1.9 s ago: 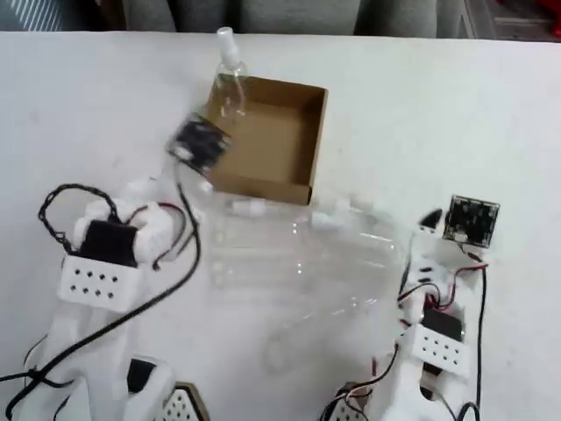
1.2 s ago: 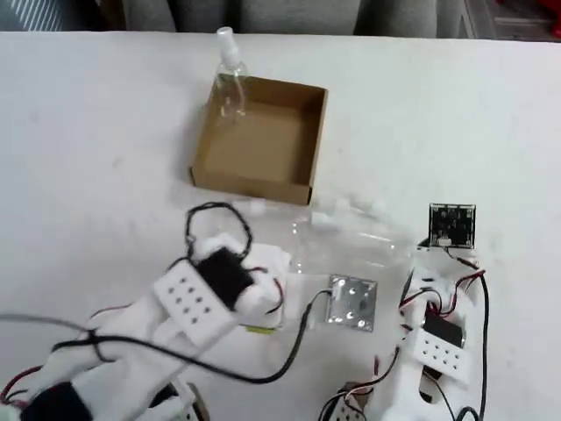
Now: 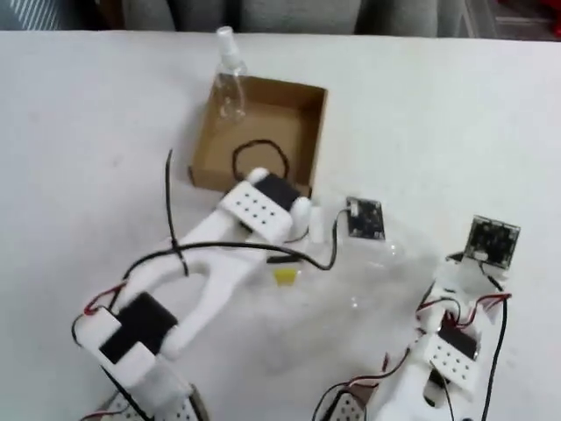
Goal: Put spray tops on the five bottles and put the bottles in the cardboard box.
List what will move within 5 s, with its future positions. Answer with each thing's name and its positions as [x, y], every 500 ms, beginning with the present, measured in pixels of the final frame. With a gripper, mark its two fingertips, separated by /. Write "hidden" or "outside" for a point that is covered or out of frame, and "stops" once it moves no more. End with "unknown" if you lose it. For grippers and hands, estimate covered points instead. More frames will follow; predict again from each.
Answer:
clear plastic bottle: [261, 273] [261, 273] [266, 273] [279, 275] [286, 289] [261, 272] [190, 256] [127, 254] [119, 256] stops
left gripper: [282, 251]/[285, 284] [285, 248]/[288, 282] [287, 248]/[292, 291] [291, 253]/[301, 292] [298, 268]/[301, 306] [266, 251]/[279, 285] [184, 240]/[212, 261] [114, 235]/[155, 239] [107, 235]/[149, 237] stops
right gripper: [458, 253]/[467, 254] [482, 277]/[492, 280] [482, 277]/[492, 280] [482, 277]/[492, 280] [479, 275]/[488, 277] [479, 275]/[488, 277] [458, 275]/[469, 277] [441, 249]/[458, 246] [399, 224]/[418, 209] [378, 211]/[389, 182] [370, 221]/[377, 188]

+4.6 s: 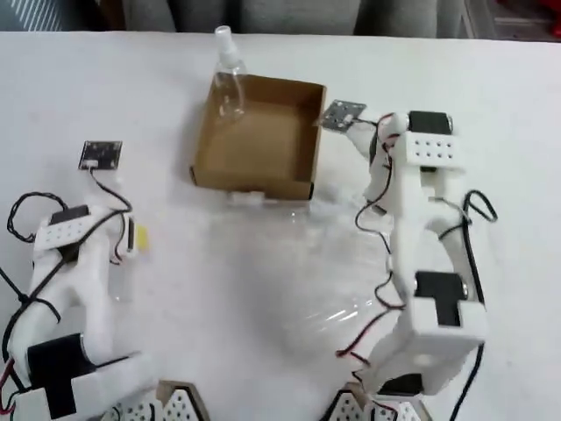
clear plastic bottle: [117, 256] [117, 256] [117, 256] [117, 256] [123, 247] [157, 209] [205, 213] [210, 215] [212, 218] stops
white spray top with tube: [356, 203] [356, 203] [354, 200] [419, 145] [506, 131] [513, 104] [422, 62] [320, 61] [243, 87] [222, 114] [220, 114]
left gripper: [105, 235]/[147, 237] [105, 235]/[147, 237] [105, 235]/[147, 237] [105, 235]/[148, 237] [111, 223]/[154, 225] [140, 177]/[184, 183] [189, 186]/[237, 196] [193, 189]/[241, 198] [196, 193]/[244, 203] stops
right gripper: [375, 209]/[384, 177] [369, 225]/[375, 191] [365, 219]/[370, 195] [421, 154]/[438, 133] [495, 136]/[525, 122] [487, 109]/[531, 103] [389, 58]/[443, 51] [301, 41]/[353, 33] [225, 67]/[265, 54] [204, 99]/[242, 84] [201, 99]/[240, 84]

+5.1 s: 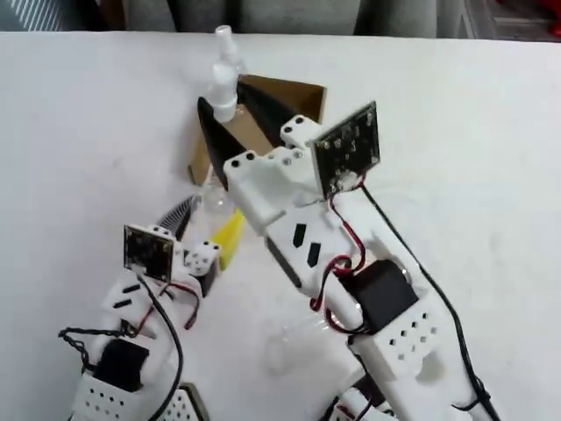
clear plastic bottle: [213, 219] [213, 219] [213, 219] [213, 219] [212, 219] [212, 219] [211, 219] [211, 219] [209, 217] [208, 211] [214, 203]
white spray top with tube: [220, 112] [225, 108] [234, 103] [236, 107] [227, 131] [219, 155] [214, 173] [215, 180] [212, 180] [205, 174] [204, 166]
left gripper: [196, 194]/[245, 204] [196, 194]/[245, 204] [196, 194]/[245, 204] [196, 194]/[244, 204] [196, 194]/[244, 204] [196, 194]/[243, 204] [195, 194]/[243, 204] [195, 194]/[242, 204] [191, 192]/[239, 201] [186, 184]/[238, 190] [184, 173]/[245, 175]
right gripper: [201, 97]/[239, 82] [205, 91]/[244, 78] [217, 85]/[257, 72] [219, 88]/[257, 76] [210, 115]/[246, 102] [202, 142]/[234, 129] [197, 163]/[227, 149] [200, 162]/[238, 140] [234, 165]/[269, 145] [268, 203]/[277, 199] [235, 248]/[240, 239]

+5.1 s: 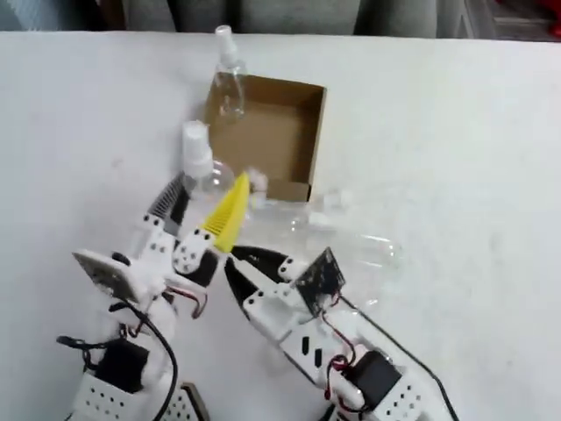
clear plastic bottle: [216, 202] [236, 186] [239, 185] [235, 179] [234, 175] [227, 161] [222, 137] [219, 120] [222, 124] stops
white spray top with tube: [203, 165] [235, 144] [238, 144] [231, 145] [226, 152] [218, 140] [214, 114] [214, 95] [218, 98] stops
left gripper: [184, 171]/[246, 172] [215, 154]/[272, 159] [219, 153]/[276, 158] [214, 149]/[270, 155] [212, 149]/[268, 153] [204, 138]/[260, 138] [202, 115]/[253, 113] [201, 99]/[245, 96] [204, 103]/[243, 101] [205, 107]/[244, 106] [203, 108]/[243, 107]
right gripper: [229, 257]/[233, 247] [247, 237]/[252, 230] [254, 231]/[260, 222] [253, 221]/[259, 211] [261, 211]/[268, 202] [280, 203]/[287, 199] [298, 200]/[305, 199] [304, 202]/[310, 201] stops

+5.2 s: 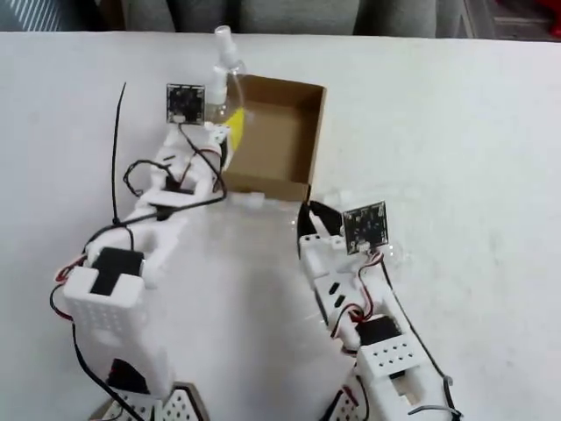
left gripper: [202, 108]/[243, 107] [202, 109]/[248, 111] [198, 118]/[257, 123] [182, 112]/[245, 122] [172, 168]/[206, 175] [188, 200]/[206, 221] [231, 220]/[236, 251] [282, 219]/[278, 257] [280, 207]/[277, 252] [277, 212]/[274, 260] [254, 210]/[259, 258]
right gripper: [304, 202]/[310, 201] [304, 202]/[310, 201] [304, 202]/[310, 201] [304, 202]/[310, 201] [306, 201]/[313, 200] [354, 194]/[363, 195] [407, 204]/[416, 207] [451, 218]/[458, 221] [450, 217]/[457, 220] [449, 216]/[456, 219] [445, 215]/[452, 218]

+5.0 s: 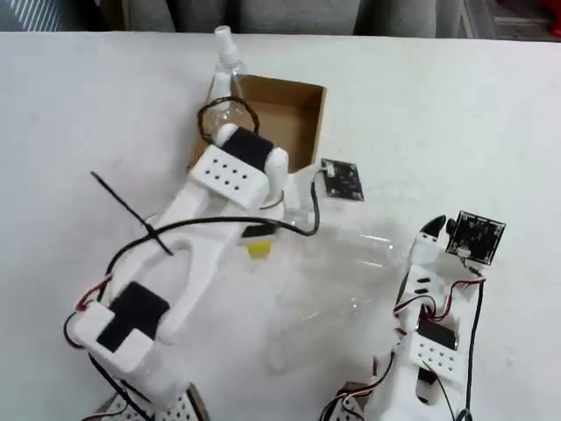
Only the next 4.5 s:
clear plastic bottle: [251, 226] [186, 256] [153, 268] stops
clear plastic bottle: [319, 333] [319, 333] [319, 333] [319, 333] [319, 333] [316, 333] [296, 327] [273, 319] [266, 321] [289, 331]
left gripper: [254, 210]/[259, 258] [186, 239]/[207, 274] [147, 249]/[176, 281] stops
right gripper: [445, 215]/[452, 218] [422, 237]/[431, 240] [399, 235]/[414, 232] [352, 288]/[364, 276] [378, 297]/[389, 281] [381, 301]/[391, 283] [345, 288]/[354, 274] [307, 282]/[316, 268] [303, 261]/[312, 247] [341, 224]/[347, 206]

